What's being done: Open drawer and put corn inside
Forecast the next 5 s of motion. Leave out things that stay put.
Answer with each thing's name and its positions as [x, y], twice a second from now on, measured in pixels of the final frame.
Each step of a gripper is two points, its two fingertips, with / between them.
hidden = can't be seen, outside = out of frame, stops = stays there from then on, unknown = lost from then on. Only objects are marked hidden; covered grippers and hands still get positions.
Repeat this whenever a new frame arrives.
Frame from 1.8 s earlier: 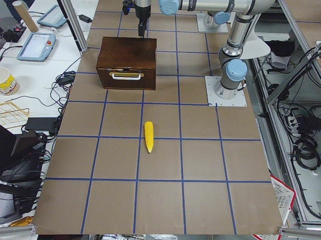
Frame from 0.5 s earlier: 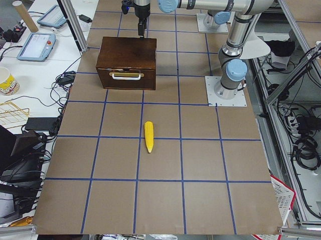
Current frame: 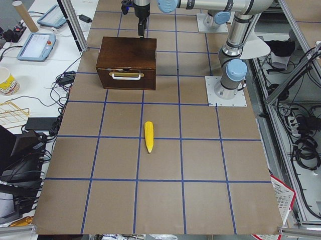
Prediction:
robot's left gripper: [143, 40]/[145, 30] [142, 43]/[145, 32] [135, 63]/[138, 51] [126, 83]/[129, 70] [124, 92]/[126, 79] [124, 91]/[125, 77] [125, 91]/[126, 77] [125, 92]/[126, 79] [126, 93]/[127, 80] [125, 94]/[126, 80] [125, 95]/[126, 82]

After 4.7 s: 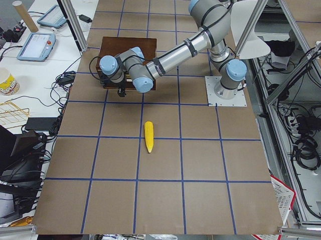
wooden drawer with white handle: [126, 76] [126, 78] [126, 79] [126, 81] [125, 82] stops
robot's left gripper: [125, 94]/[126, 81] [125, 96]/[126, 83] [125, 101]/[126, 87] [124, 104]/[125, 91] [124, 105]/[125, 92] [124, 109]/[125, 95] [124, 111]/[124, 97] [123, 112]/[124, 98] [124, 112]/[124, 98] [126, 110]/[129, 96] [134, 112]/[140, 98]

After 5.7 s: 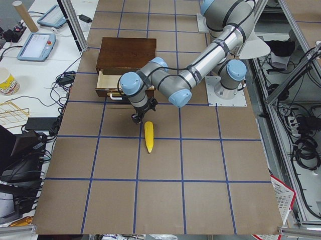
yellow corn cob: [149, 136] [149, 136] [149, 136] [149, 136] [149, 136] [148, 135] [146, 134] [145, 133] [141, 127] [135, 115] [130, 98]
robot's left gripper: [142, 122]/[154, 111] [142, 129]/[156, 122] [142, 132]/[156, 128] [142, 132]/[157, 130] [143, 133]/[157, 132] [144, 133]/[157, 132] [145, 133]/[152, 132] [142, 130]/[148, 130] [136, 125]/[141, 124] [130, 115]/[134, 112] [125, 99]/[128, 96]

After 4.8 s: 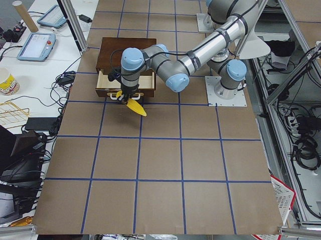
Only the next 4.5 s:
yellow corn cob: [131, 103] [128, 90] [126, 82] [125, 83] [123, 85] stops
robot's left gripper: [126, 104]/[129, 101] [123, 89]/[124, 85] [122, 84]/[122, 80] [122, 82]/[122, 78] [123, 83]/[123, 77] [122, 83]/[124, 71] [126, 65]/[128, 54] [140, 42]/[142, 32] [150, 40]/[152, 30] [147, 41]/[149, 31]

